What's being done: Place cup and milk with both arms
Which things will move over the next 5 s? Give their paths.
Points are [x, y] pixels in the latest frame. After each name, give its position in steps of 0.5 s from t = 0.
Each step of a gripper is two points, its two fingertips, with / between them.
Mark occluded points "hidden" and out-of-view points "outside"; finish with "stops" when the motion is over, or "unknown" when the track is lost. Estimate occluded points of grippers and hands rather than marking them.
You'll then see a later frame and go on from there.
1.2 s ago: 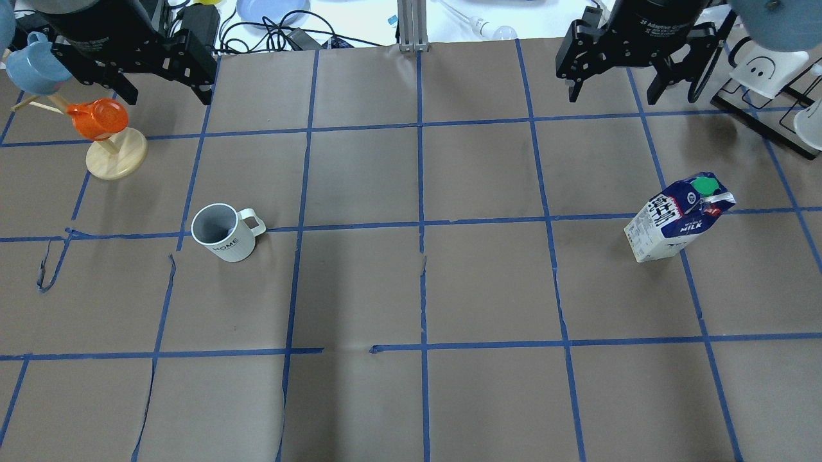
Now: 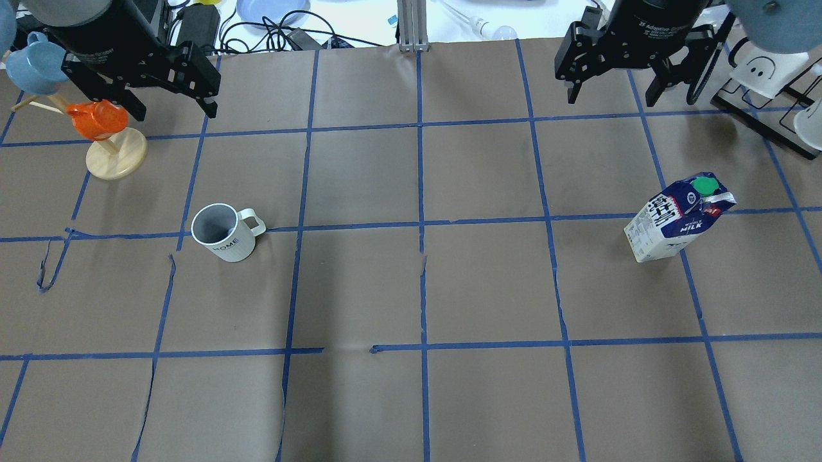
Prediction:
white mug: [227, 232] [227, 232] [227, 232] [227, 232] [227, 232] [227, 232] [227, 232] [228, 233] [244, 223] [283, 202] [350, 208]
blue and white milk carton: [677, 218] [677, 218] [677, 218] [677, 218] [677, 218] [677, 218] [677, 218] [677, 218] [677, 218] [676, 218] [670, 195]
robot's left gripper: [146, 115]/[211, 111] [144, 112]/[210, 107] [143, 114]/[209, 107] [140, 114]/[206, 108] [121, 130]/[186, 124] [120, 190]/[176, 183] [158, 228]/[205, 221] [182, 245]/[220, 240] [207, 239]/[210, 239] [273, 204]/[275, 203] [364, 220]/[366, 220]
robot's right gripper: [574, 97]/[645, 101] [573, 97]/[644, 101] [572, 100]/[643, 104] [571, 101]/[642, 105] [572, 101]/[643, 105] [583, 118]/[653, 118] [614, 146]/[674, 133] [669, 177]/[721, 161] [666, 206]/[714, 191] [672, 213]/[701, 204] [682, 185]/[703, 179]

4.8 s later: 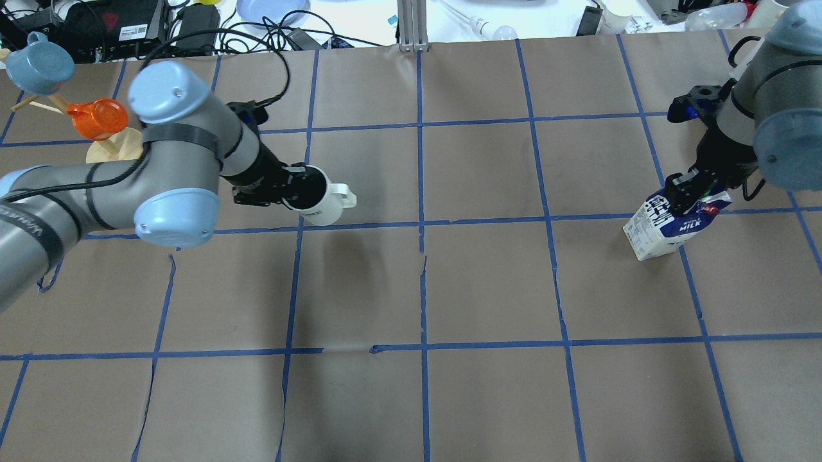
white mug: [319, 196] [390, 224] [423, 236] stops
blue and white milk carton: [674, 217] [665, 166] [615, 141] [544, 167] [495, 207] [479, 221] stops
robot's left gripper: [331, 209]/[333, 208] [387, 233]/[389, 233] [382, 232]/[399, 227] [292, 201]/[342, 191] [204, 188]/[259, 182] [172, 159]/[230, 154] [154, 118]/[219, 115] [159, 116]/[224, 112] stops
robot's right gripper: [678, 201]/[700, 194] [678, 159]/[699, 154] [620, 118]/[642, 113] [513, 161]/[535, 160] [471, 204]/[492, 204] [471, 208]/[492, 208] [477, 158]/[534, 158] [507, 97]/[575, 98] [531, 84]/[603, 84] [550, 77]/[623, 77] [550, 77]/[623, 77]

